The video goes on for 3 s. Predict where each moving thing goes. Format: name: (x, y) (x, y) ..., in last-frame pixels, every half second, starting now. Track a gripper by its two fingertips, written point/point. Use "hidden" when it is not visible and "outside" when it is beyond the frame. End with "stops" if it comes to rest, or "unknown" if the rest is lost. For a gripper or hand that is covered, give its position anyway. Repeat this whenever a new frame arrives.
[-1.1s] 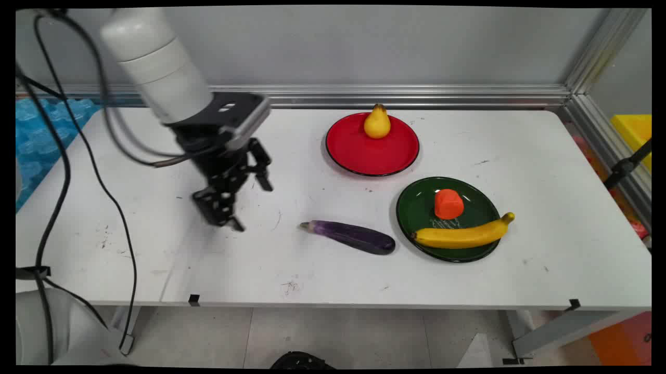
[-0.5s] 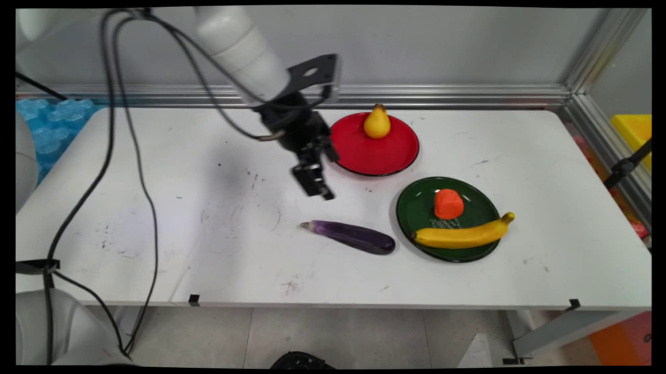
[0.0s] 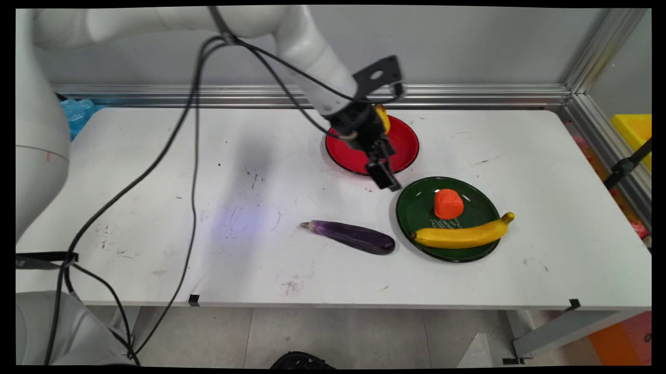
orange fruit: (448, 204) (449, 204) (449, 205) (451, 204) (455, 197) (427, 176) (374, 175)
robot gripper: (398, 189)/(392, 155) (416, 199)/(411, 169) (435, 209)/(430, 184) (449, 213)/(444, 194) (452, 206)/(447, 187) (424, 186)/(421, 167) (370, 184)/(369, 165)

